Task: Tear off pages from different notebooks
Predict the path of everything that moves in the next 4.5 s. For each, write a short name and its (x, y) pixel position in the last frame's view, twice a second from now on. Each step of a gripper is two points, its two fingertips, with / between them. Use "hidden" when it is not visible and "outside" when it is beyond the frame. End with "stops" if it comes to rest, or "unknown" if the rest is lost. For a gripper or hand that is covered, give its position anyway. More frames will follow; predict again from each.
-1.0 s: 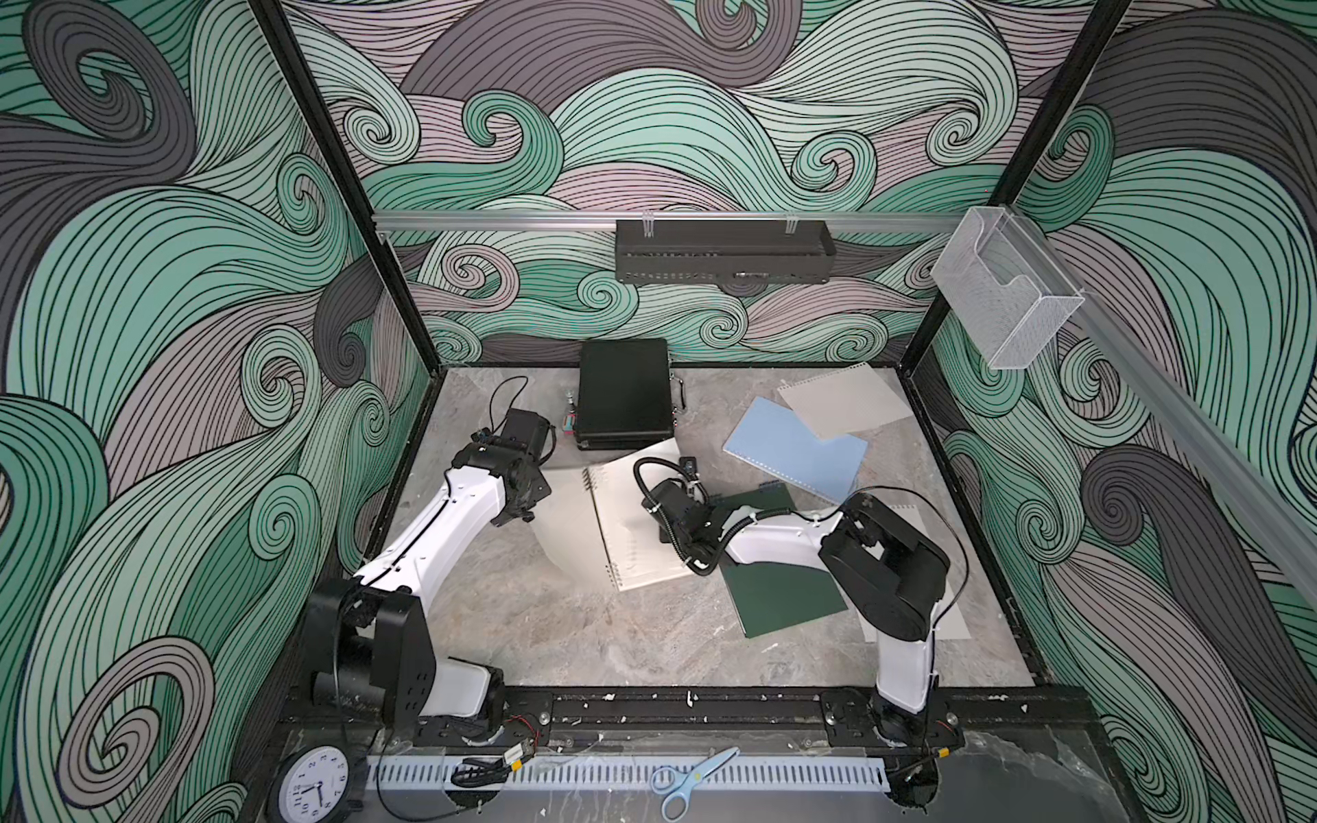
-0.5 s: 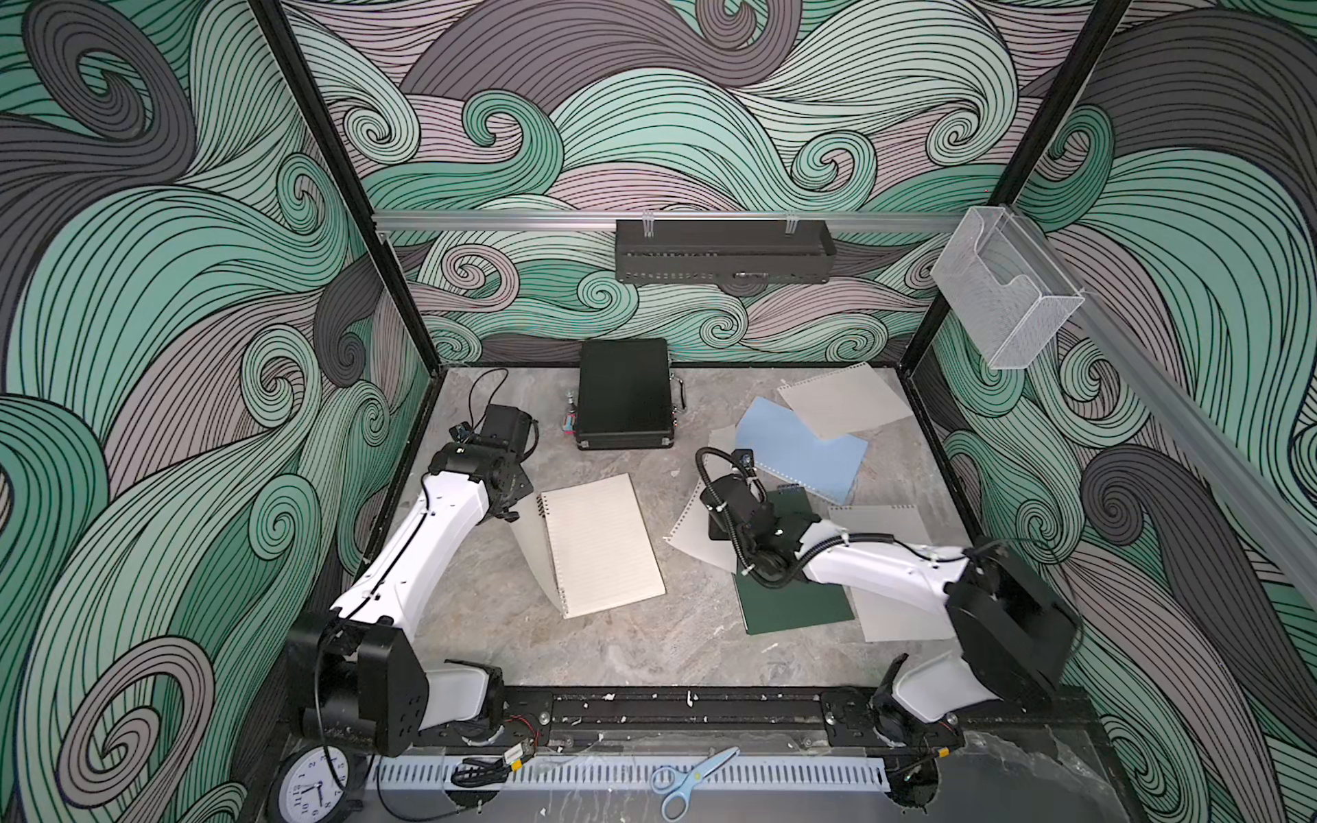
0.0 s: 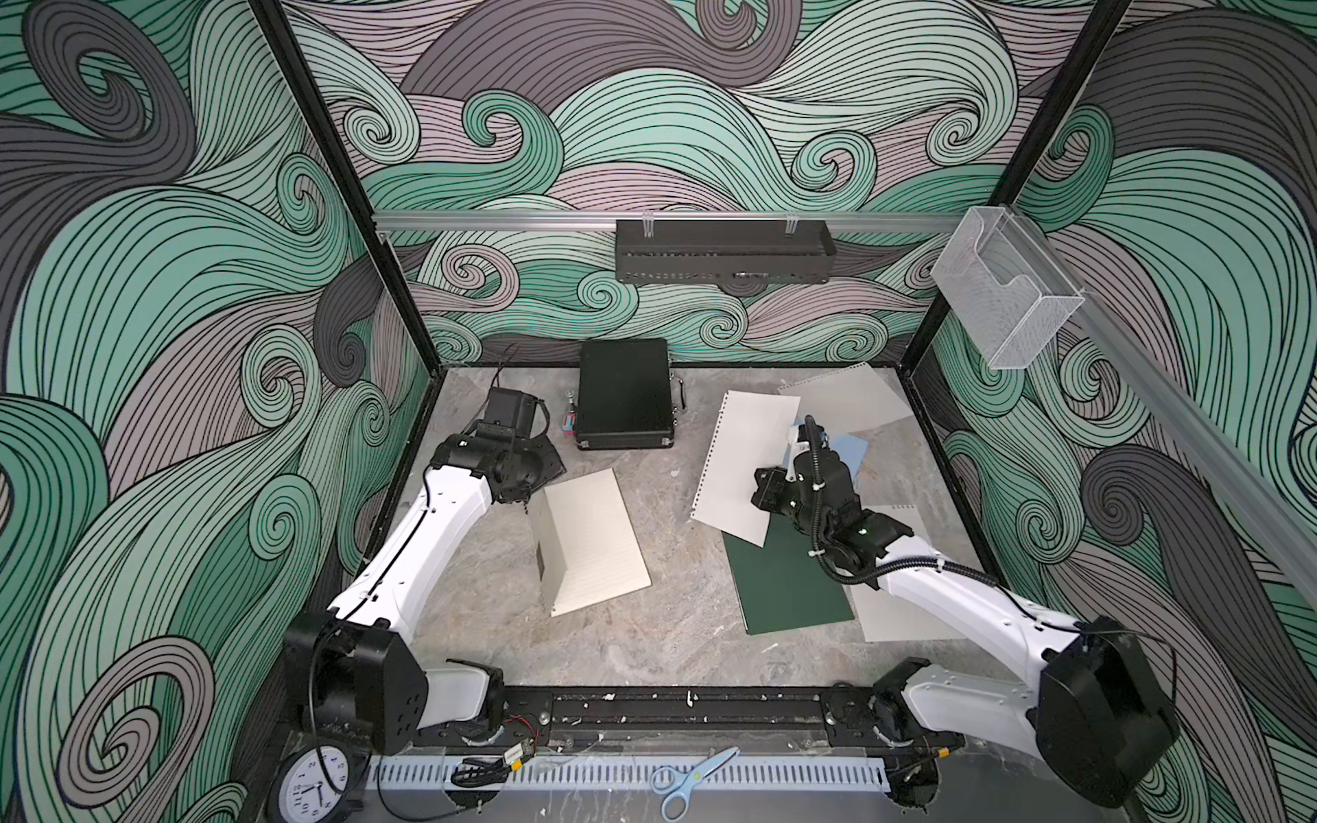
white perforated page: (745, 465) (708, 508) (695, 525) stops
robot's left gripper: (538, 480)/(561, 465) (579, 511)/(620, 492) (540, 501)/(586, 481) (511, 499)/(559, 476) (460, 496)/(511, 477) (444, 521)/(492, 505) (454, 491)/(500, 477) (466, 485)/(515, 473) stops
robot's right gripper: (755, 473)/(755, 473) (711, 497)/(712, 497) (699, 529)/(701, 530) (711, 510)/(746, 517) (811, 440)/(864, 462) (843, 482)/(896, 492) (839, 465)/(892, 474) (827, 469)/(877, 474) stops

